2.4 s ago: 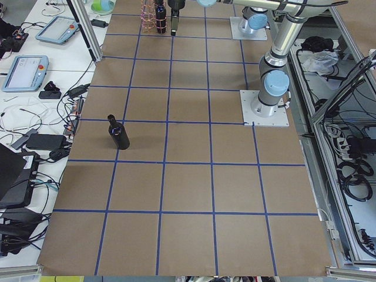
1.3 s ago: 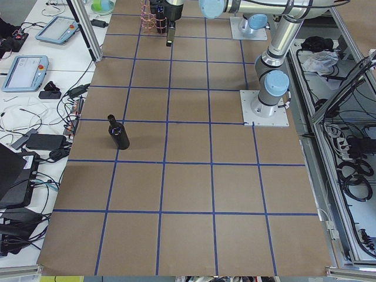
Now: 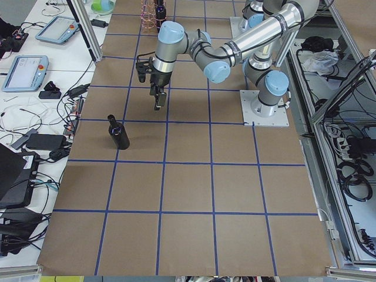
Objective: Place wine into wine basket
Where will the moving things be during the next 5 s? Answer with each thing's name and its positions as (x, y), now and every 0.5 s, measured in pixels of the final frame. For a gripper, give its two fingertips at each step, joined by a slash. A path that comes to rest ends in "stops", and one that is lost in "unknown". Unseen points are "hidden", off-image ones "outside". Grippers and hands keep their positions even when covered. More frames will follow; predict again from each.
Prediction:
robot's left gripper: (156, 110)/(152, 96) (148, 123)/(146, 109) (141, 128)/(140, 114) (127, 125)/(130, 111) (119, 128)/(123, 114) (112, 127)/(117, 113) (108, 127)/(113, 114) (110, 130)/(114, 118) (111, 132)/(115, 121) (109, 128)/(112, 117) (109, 127)/(112, 119)

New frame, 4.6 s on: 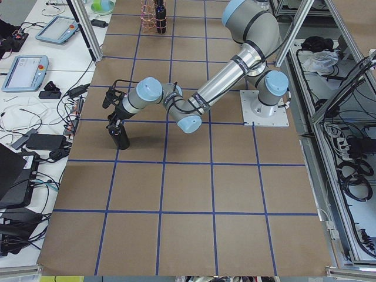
dark wine bottle: (119, 134) (119, 134) (121, 129) (124, 110) (129, 90) (146, 66) (157, 58) (165, 54) (165, 56) (164, 58) (166, 60)
robot's left gripper: (108, 128)/(112, 117) (109, 127)/(111, 120) (110, 124)/(112, 119) (112, 103)/(114, 98) (122, 71)/(124, 67) (137, 52)/(139, 48) (150, 37)/(152, 34) (159, 39)/(161, 36) (157, 44)/(158, 40) (158, 44)/(159, 41) (161, 47)/(162, 43)

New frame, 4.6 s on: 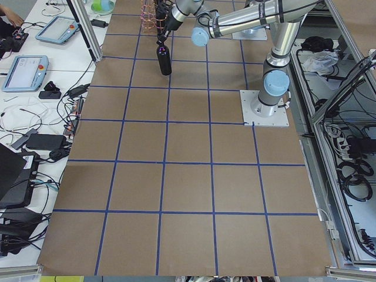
dark wine bottle: (164, 59) (167, 61) (170, 63) (171, 64) (171, 64) (170, 65) (171, 64) (171, 64) stops
robot's left gripper: (158, 45)/(160, 41) (161, 47)/(162, 44) (164, 50)/(165, 47) (164, 51)/(165, 48) (164, 52)/(164, 48) (164, 52)/(164, 49) (164, 52)/(165, 48) (164, 52)/(164, 48) (164, 52)/(164, 47) (164, 53)/(165, 46) (167, 51)/(168, 43)

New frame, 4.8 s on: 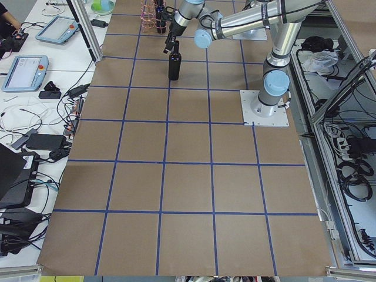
robot's left gripper: (165, 53)/(166, 45) (170, 48)/(171, 39) (171, 49)/(171, 37) (174, 59)/(174, 46) (176, 62)/(176, 50) stops
robot's right gripper: outside outside outside (173, 14)/(175, 6) (173, 33)/(175, 25) (178, 45)/(179, 36) (176, 51)/(178, 42) (174, 54)/(176, 46) (174, 54)/(175, 48) stops

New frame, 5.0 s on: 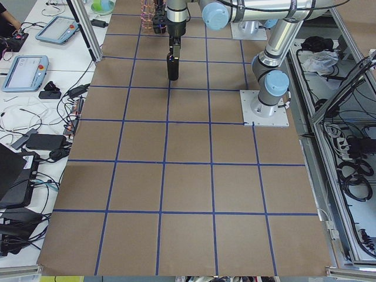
robot's right gripper: (172, 52)/(172, 47) (172, 51)/(172, 48) (171, 46)/(172, 43) (172, 15)/(172, 11) outside outside outside outside outside outside outside

